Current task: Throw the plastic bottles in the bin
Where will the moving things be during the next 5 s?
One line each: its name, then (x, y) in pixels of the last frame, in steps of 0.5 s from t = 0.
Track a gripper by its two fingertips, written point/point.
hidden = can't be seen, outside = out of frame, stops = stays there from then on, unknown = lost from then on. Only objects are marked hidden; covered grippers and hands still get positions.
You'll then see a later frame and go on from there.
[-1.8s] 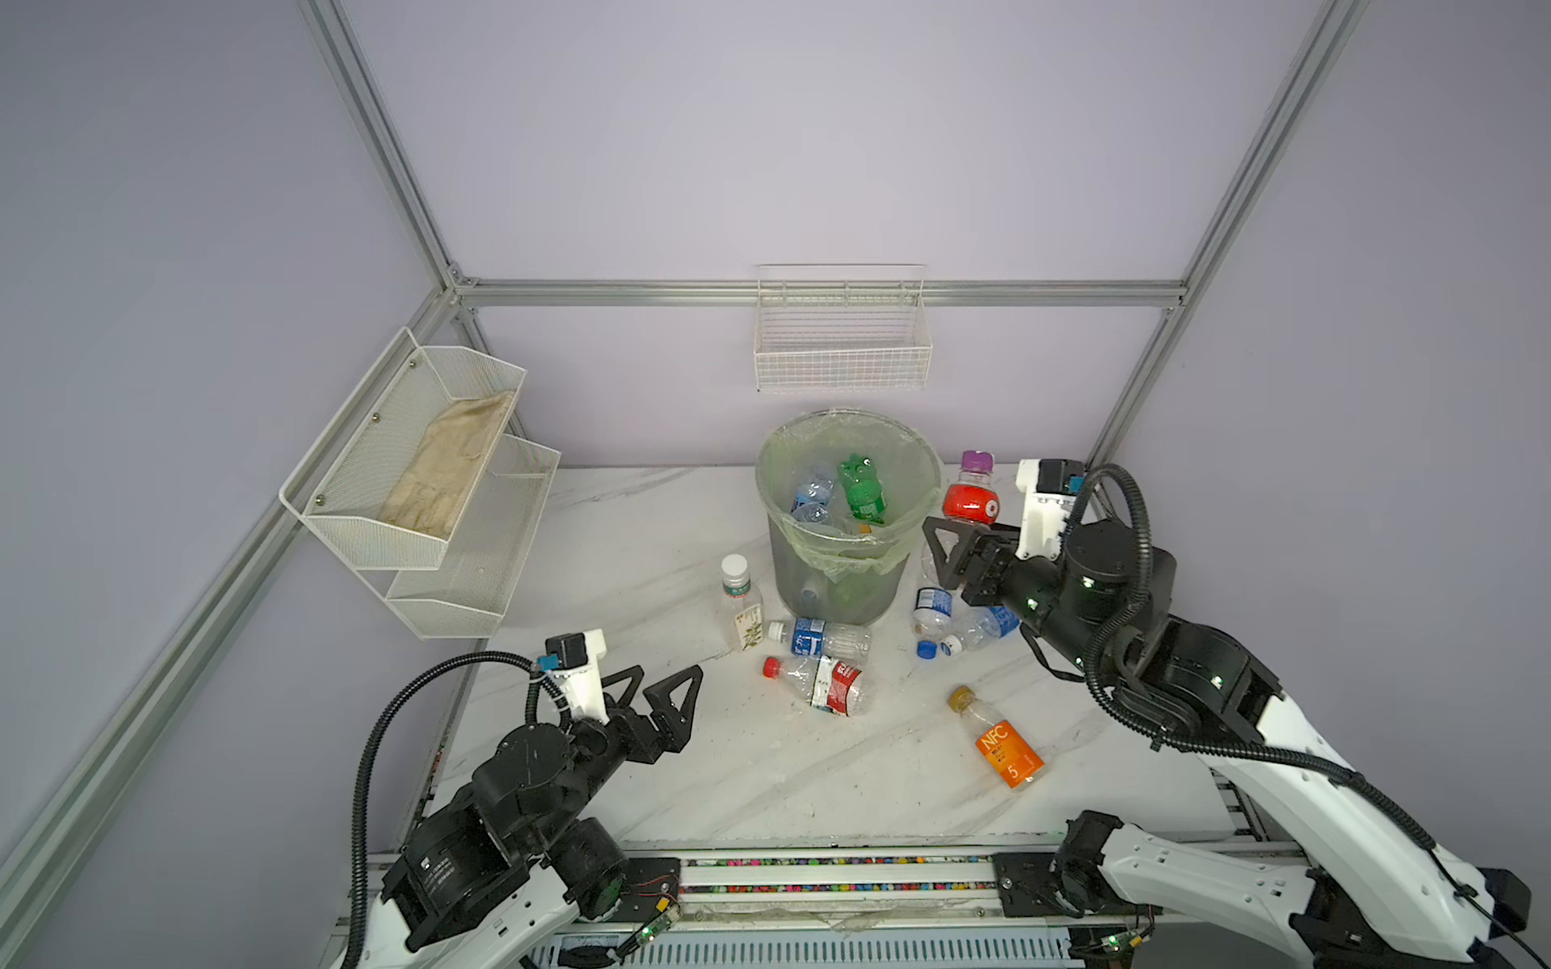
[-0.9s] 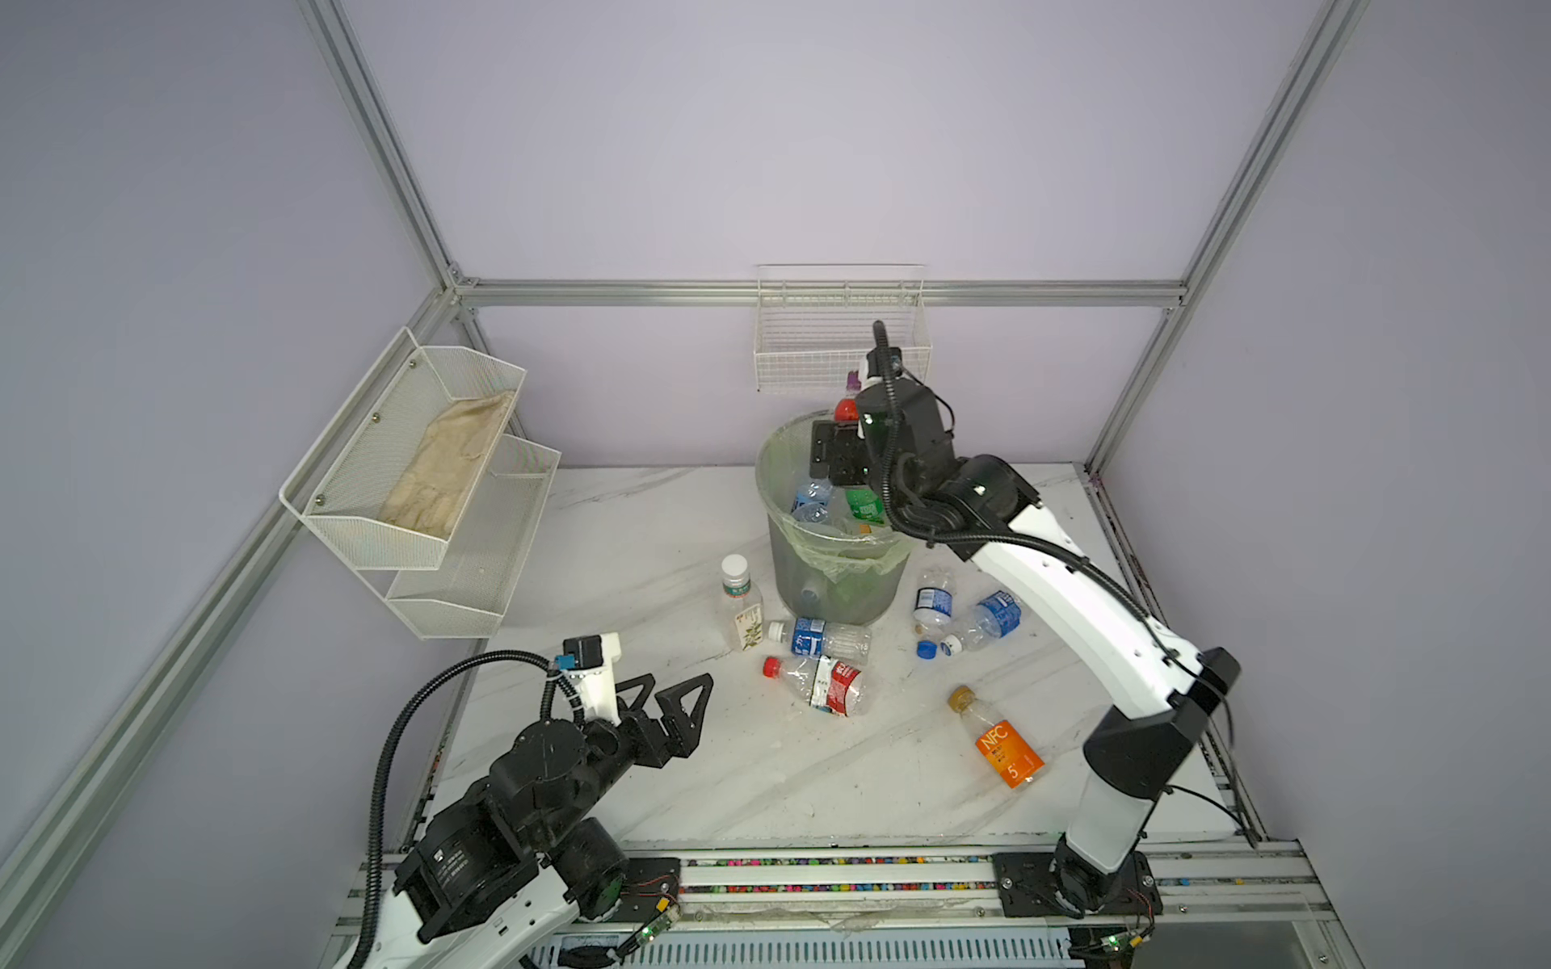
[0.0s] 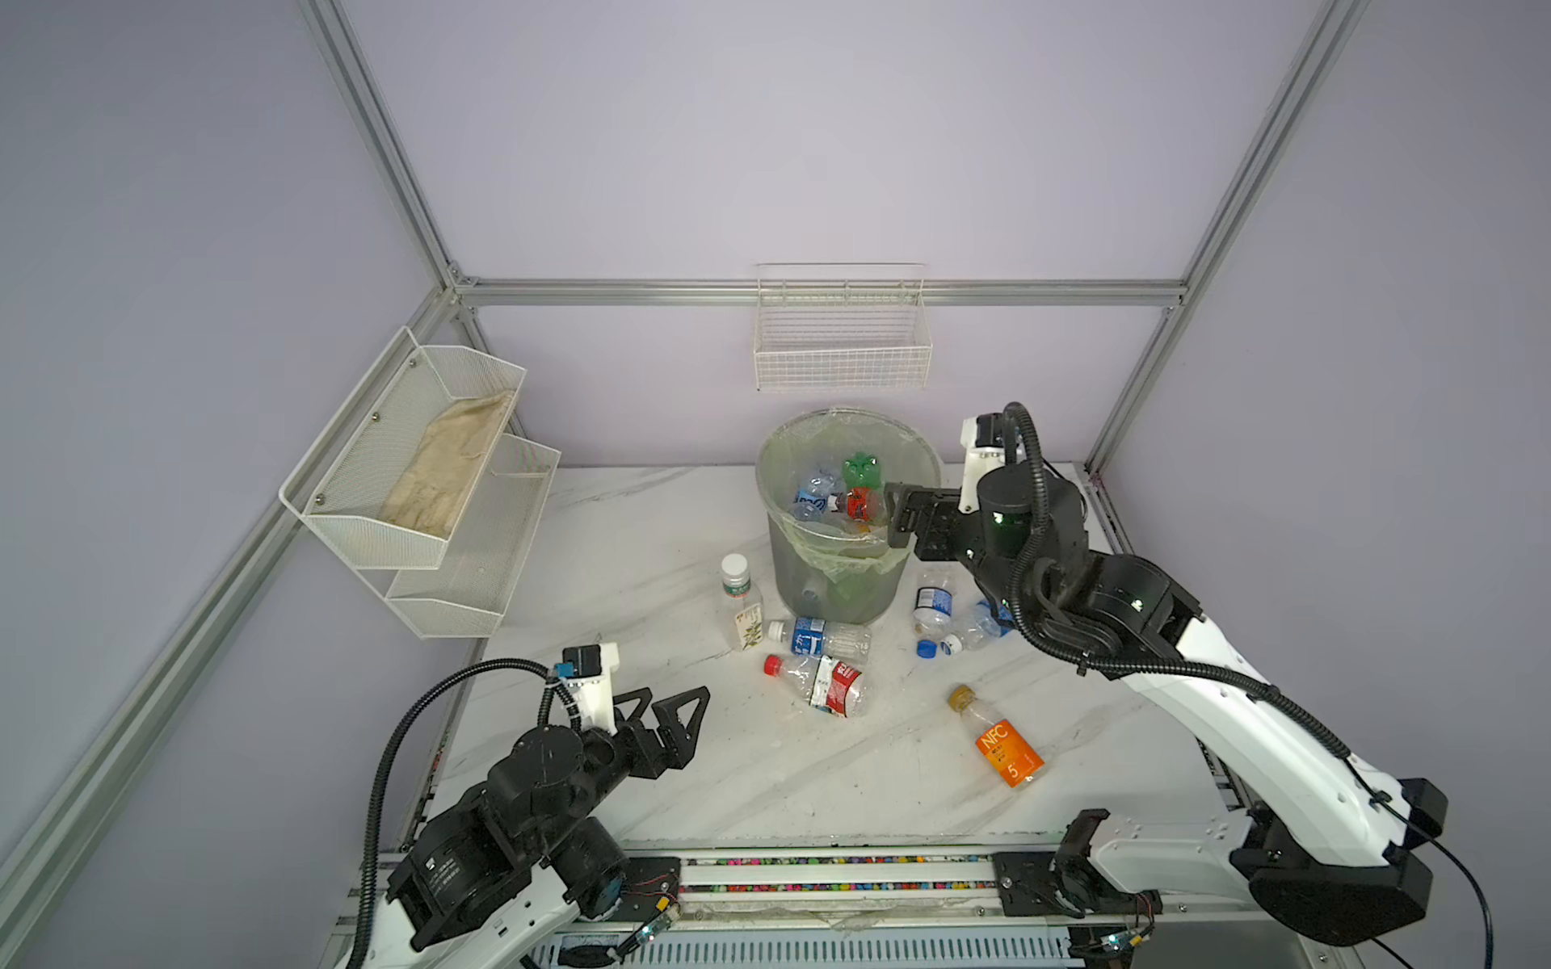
red-capped bottle with red and white label: (819, 681) (819, 681) (819, 681) (821, 681) (828, 683) (838, 684) (848, 685) (842, 673) (835, 642) (842, 717) (856, 812)
robot's left gripper: (653, 692)/(708, 692) (695, 699)/(748, 694) (744, 711)/(793, 702) (781, 711)/(824, 701) (801, 708)/(838, 696) (814, 698)/(842, 687) (824, 694)/(837, 688) (819, 690)/(826, 687) (790, 665)/(794, 664) (763, 681)/(780, 678) (783, 747)/(832, 766)
robot's right gripper: (889, 488)/(963, 490) (933, 547)/(1001, 559) (942, 587)/(1005, 604) (950, 604)/(1012, 622) (971, 616)/(1032, 635) (977, 616)/(1038, 636) (977, 617)/(1038, 637) (979, 618)/(1039, 639) (973, 619)/(1034, 640) (964, 625)/(1025, 645) (934, 647)/(994, 662)

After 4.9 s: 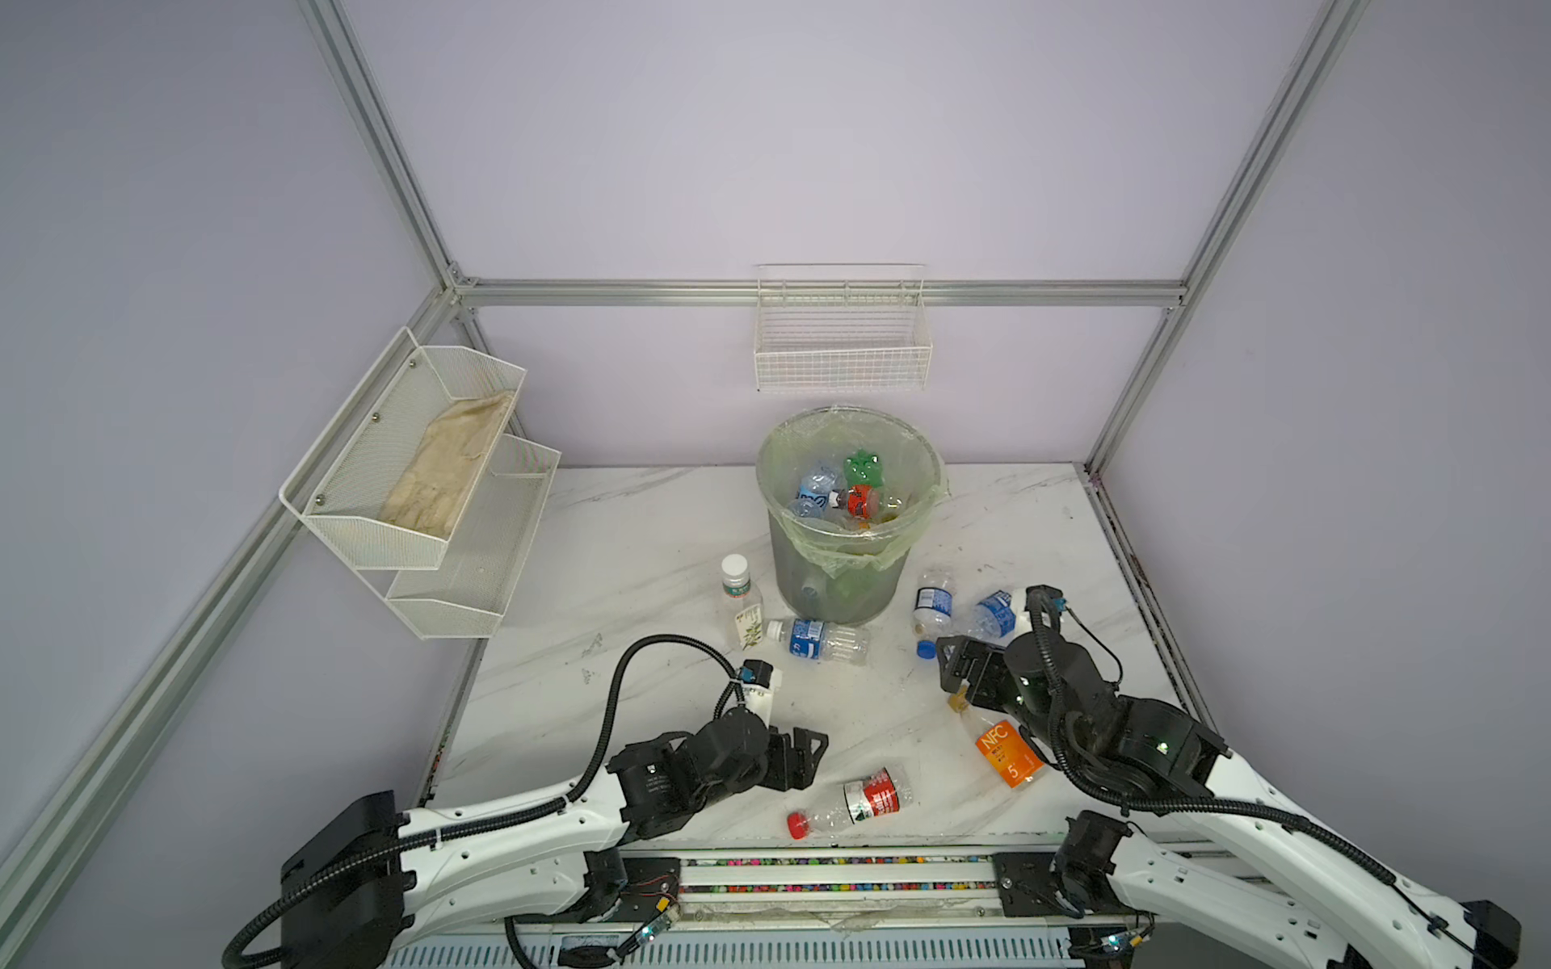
red-capped bottle with red and white label: (851, 802) (871, 838) (885, 859) (889, 860) hidden (856, 726) (791, 629) (793, 503) (834, 396) (844, 452) (841, 497)
robot's left gripper: (779, 731)/(826, 740) (841, 783)/(887, 840) (855, 812)/(890, 887) (856, 819)/(886, 894) (854, 807)/(868, 836) (829, 720)/(851, 743) (777, 643)/(802, 659) (775, 505)/(806, 519) (822, 385)/(853, 397) (823, 411)/(888, 431) (714, 426)/(792, 454)
robot's right gripper: (939, 642)/(999, 659) (935, 646)/(993, 661) (933, 649)/(991, 665) (932, 651)/(990, 667) (933, 650)/(990, 666) (937, 648)/(994, 664) (954, 640)/(1008, 660) (963, 641)/(1015, 663) (972, 645)/(1024, 667) (971, 643)/(1024, 665) (952, 645)/(1007, 665)

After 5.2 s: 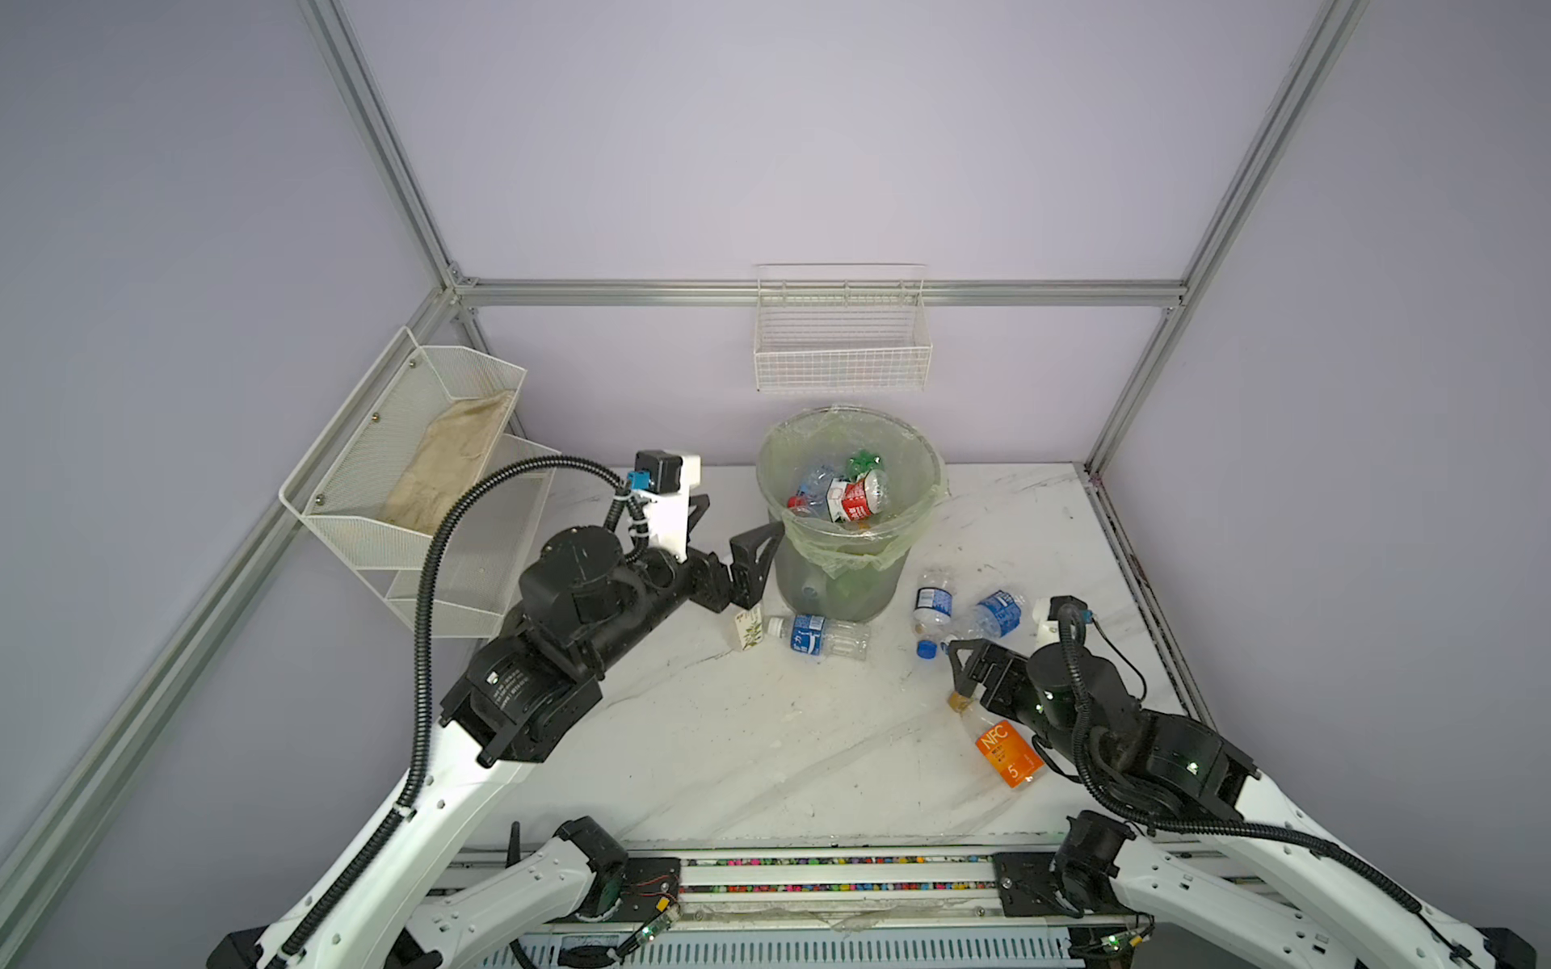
robot's left gripper: (710, 501)/(780, 527) (680, 612)/(738, 630) (688, 629)/(744, 646) (684, 635)/(737, 649) (692, 642)/(742, 651) (684, 657)/(733, 668) (676, 671)/(723, 684) (681, 682)/(731, 691) (695, 642)/(753, 650) (701, 609)/(761, 617) (708, 576)/(765, 583)
robot's right gripper: (951, 645)/(1007, 669) (940, 686)/(1001, 720) (949, 669)/(990, 727) (1000, 690)/(1018, 760) (978, 552)/(1034, 594) (896, 618)/(962, 592) (873, 648)/(924, 610) (838, 661)/(893, 622) (879, 655)/(927, 628) (888, 679)/(928, 659) (901, 681)/(937, 663)

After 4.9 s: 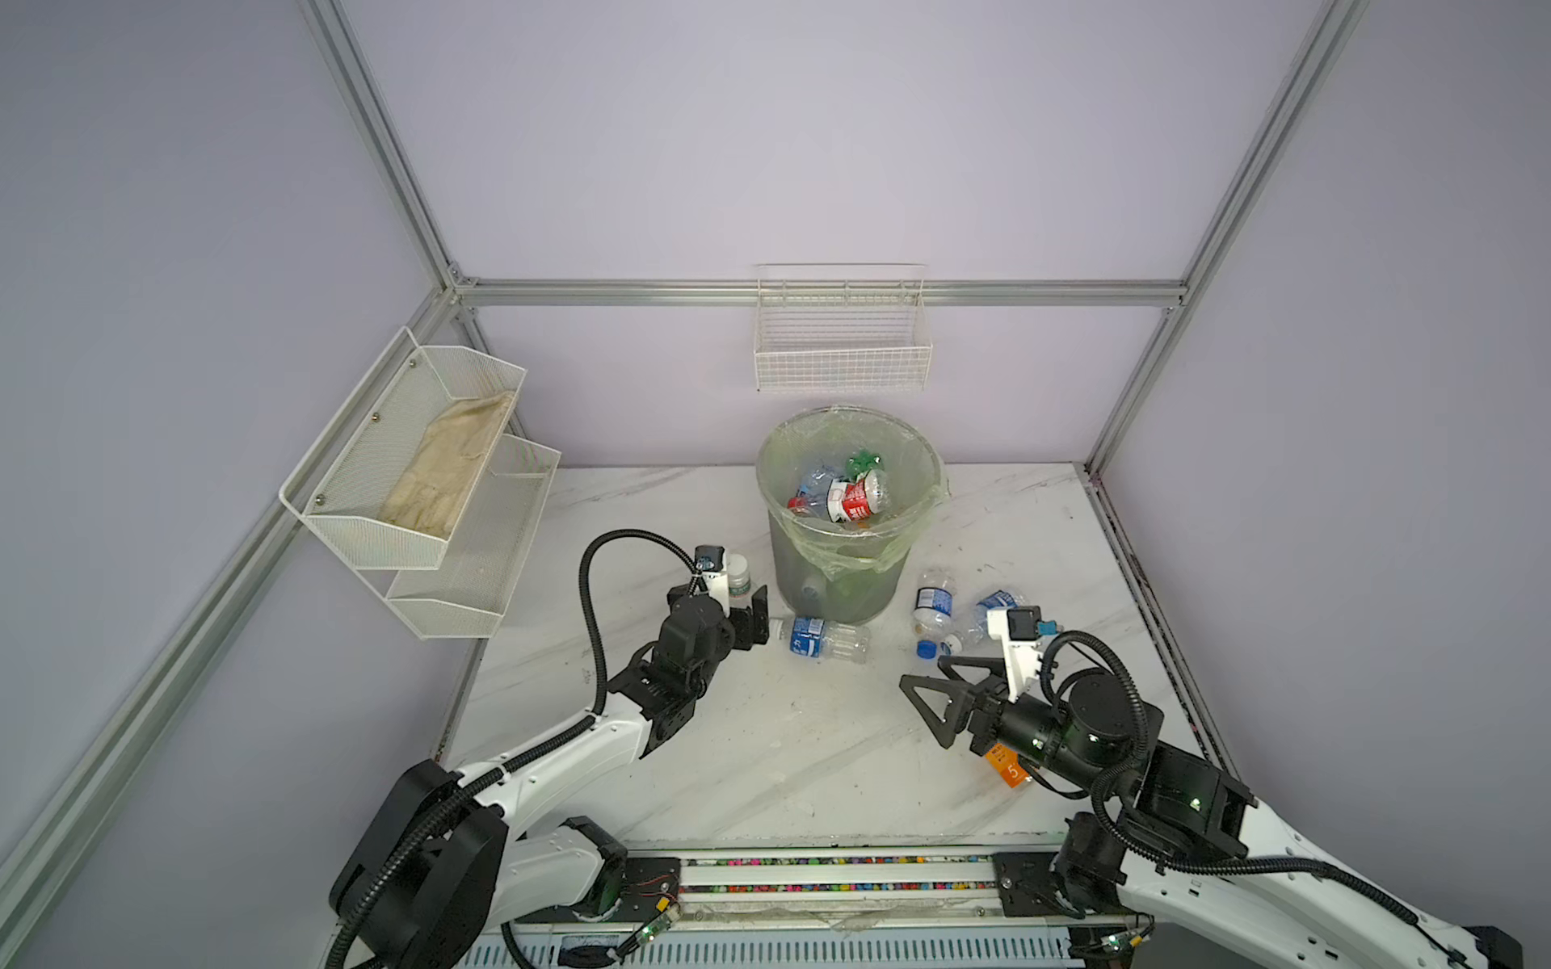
red-capped bottle with red and white label: (841, 499) (841, 499) (841, 499) (841, 499) (841, 499) (841, 499) (841, 499) (842, 498) (845, 497) (854, 487) (870, 470)
square clear bottle with pale label: (744, 606) (744, 606) (742, 602) (729, 564) (729, 525) (729, 487) (778, 451) (812, 466) (814, 489) (819, 481) (841, 458)
robot's left gripper: (705, 582)/(763, 588) (728, 566)/(748, 569) (721, 564)/(745, 568) (694, 520)/(721, 524) (679, 481)/(707, 489) (671, 458)/(700, 467) (730, 402)/(758, 410) (764, 391)/(844, 423) (742, 399)/(829, 439) (740, 478)/(783, 487) (806, 478)/(834, 483)
robot's right gripper: (901, 681)/(937, 663) (900, 683)/(936, 666) (910, 687)/(944, 671) (909, 688)/(942, 675) (915, 690)/(946, 678) (920, 697)/(951, 686) (923, 699)/(953, 688) (938, 705)/(964, 695) (925, 708)/(951, 699) (930, 711)/(955, 702) (943, 714)/(967, 706)

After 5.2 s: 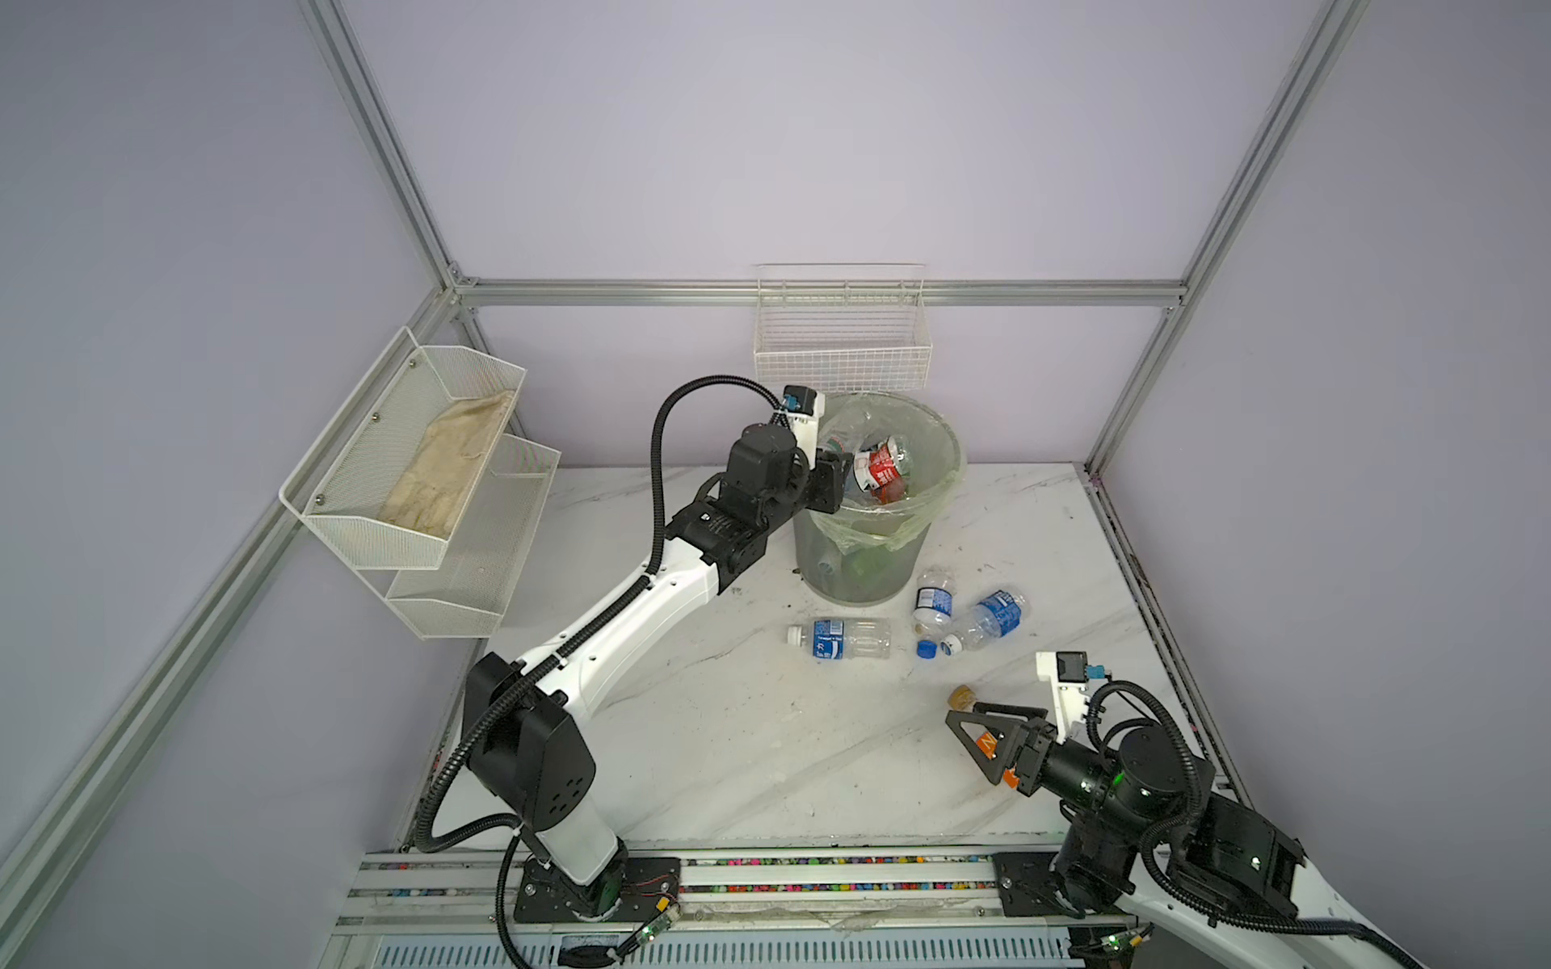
white-capped bottle with blue label: (841, 640) (841, 640) (841, 640) (841, 640) (841, 640) (840, 640) (833, 641) (805, 646) stops
robot's left gripper: (823, 452)/(850, 457) (795, 431)/(829, 436) (698, 498)/(746, 508) (656, 588)/(707, 600) (658, 620)/(706, 630) (666, 638)/(710, 646) (666, 644)/(710, 651) (690, 667)/(732, 669) (708, 675)/(756, 676) (746, 627)/(798, 632) (753, 644)/(806, 640)
robot's right gripper: (947, 716)/(972, 709) (947, 713)/(979, 707) (905, 701)/(953, 693) (874, 681)/(927, 671) (860, 650)/(917, 645) (852, 632)/(904, 632) (839, 636)/(881, 637) (785, 704)/(820, 696) (822, 691)/(852, 683) (875, 708)/(903, 706) (873, 719)/(904, 717)

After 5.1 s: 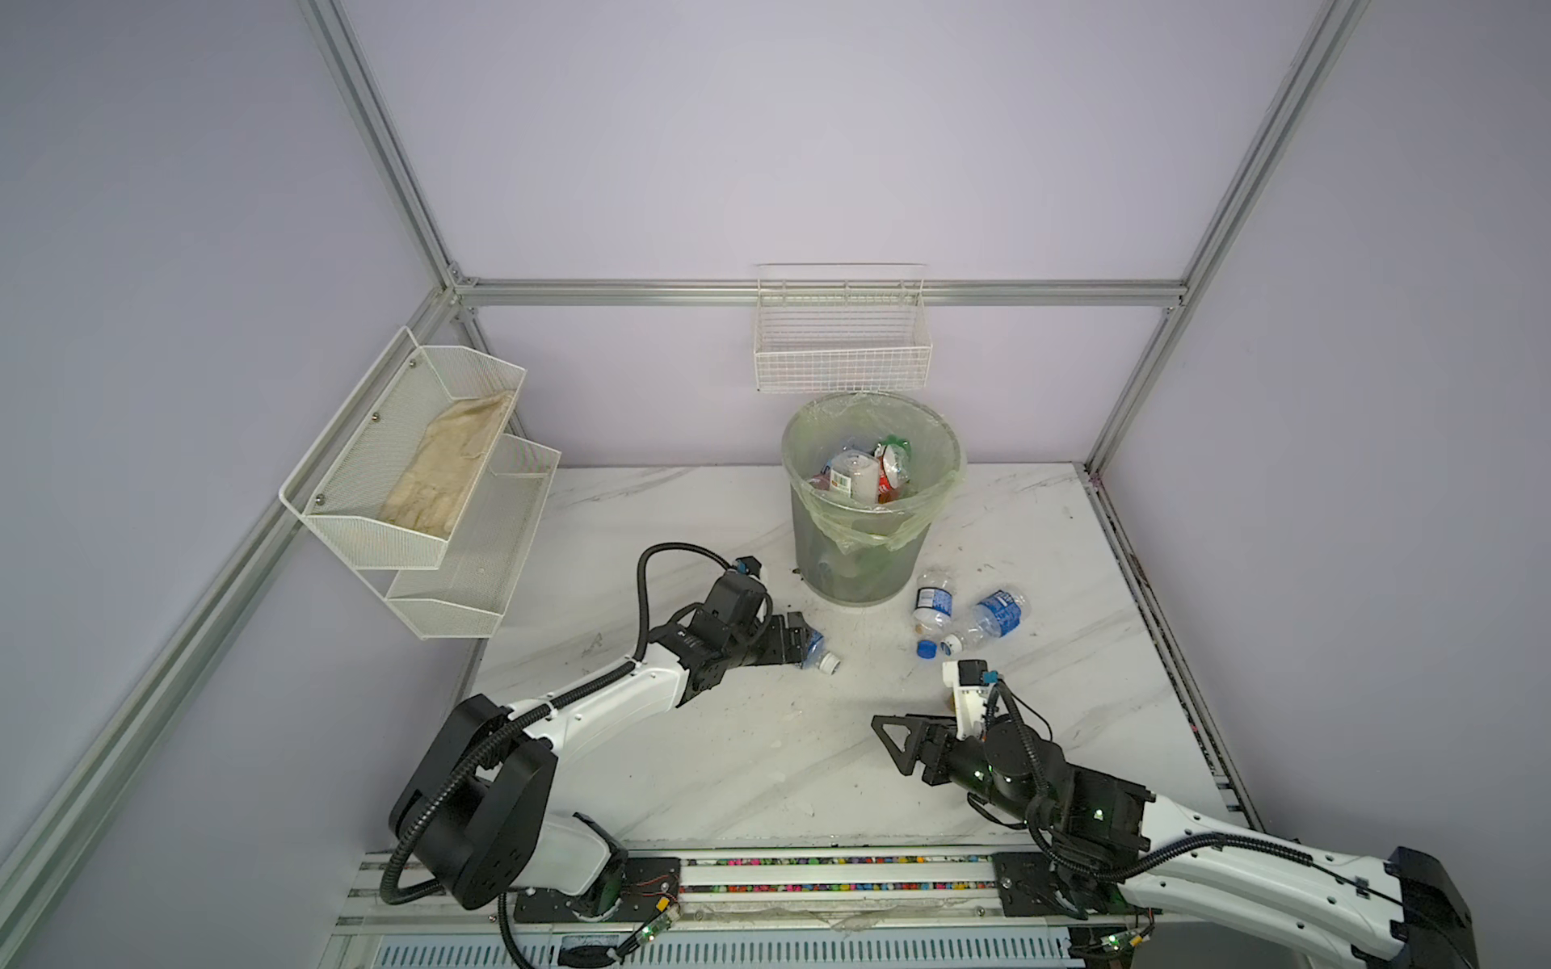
white-capped bottle with blue label: (795, 640) (795, 647) (807, 649) (801, 606) (776, 543) (824, 453) (888, 432) (915, 449) stops
robot's left gripper: (755, 637)/(808, 633) (773, 629)/(826, 626) (799, 642)/(823, 644) (789, 601)/(809, 603) (754, 540)/(775, 543) (802, 464)/(824, 468) (883, 368)/(943, 380) (816, 362)/(896, 377) (732, 496)/(805, 516) (700, 613)/(760, 622) (704, 638)/(761, 646)
robot's right gripper: (874, 721)/(905, 720) (883, 716)/(913, 715) (886, 717)/(916, 717) (889, 717)/(920, 717) (890, 717)/(921, 718) (897, 719)/(925, 721) (899, 725)/(925, 729) (909, 726)/(934, 730) (946, 683)/(983, 704) (962, 691)/(1025, 724) (956, 685)/(1016, 717)

